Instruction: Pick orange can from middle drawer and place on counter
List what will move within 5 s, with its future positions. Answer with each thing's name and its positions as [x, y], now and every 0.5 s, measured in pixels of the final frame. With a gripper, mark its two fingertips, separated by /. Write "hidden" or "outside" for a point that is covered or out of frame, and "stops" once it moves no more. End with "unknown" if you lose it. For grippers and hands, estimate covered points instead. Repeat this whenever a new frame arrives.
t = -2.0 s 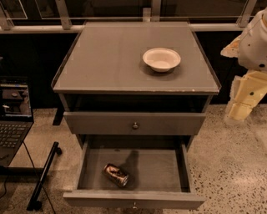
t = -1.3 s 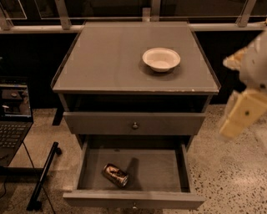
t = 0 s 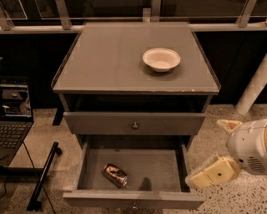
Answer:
robot gripper: [187, 182]/[217, 122] [175, 187]/[211, 135] [156, 198]/[193, 156] [156, 194]/[194, 154] [147, 195]/[183, 158] [135, 197]/[168, 163] [128, 195]/[160, 163] [122, 191]/[152, 160] [115, 186]/[145, 158] [111, 183]/[140, 157] [110, 184]/[141, 158]

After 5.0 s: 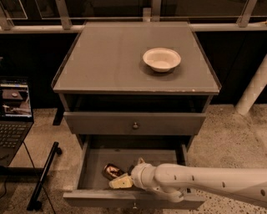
orange can: [116, 175] [116, 175] [116, 175] [116, 175] [116, 175] [116, 174] [116, 173] [116, 174] [117, 174] [123, 169] [133, 165]
robot gripper: [110, 184]/[141, 158] [105, 182]/[135, 157] [101, 179]/[130, 155] [99, 179]/[128, 156] [99, 183]/[128, 158] [102, 179]/[124, 161] [104, 176]/[121, 163] [105, 176]/[120, 164] [105, 176]/[120, 164] [112, 172]/[125, 159] [123, 169]/[134, 155]

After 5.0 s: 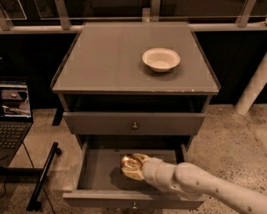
orange can: [133, 165] [139, 166] [139, 160] [135, 144] [130, 118] [127, 114] [118, 103] [109, 77] [102, 59] [98, 51] [101, 53]
robot gripper: [123, 169]/[134, 155] [128, 170]/[140, 156] [128, 165]/[139, 149] [123, 151]/[135, 132] [117, 126]/[129, 105] [114, 123]/[126, 101] [105, 113]/[117, 89] [98, 89]/[107, 63] [92, 71]/[99, 45] [90, 61]/[96, 37] [93, 62]/[100, 40]

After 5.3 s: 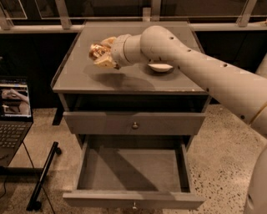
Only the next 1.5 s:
orange can: [103, 54] [103, 55] [106, 55] [113, 54]
robot gripper: [95, 63]/[102, 42] [94, 63]/[101, 42] [93, 68]/[104, 38] [93, 76]/[109, 31]

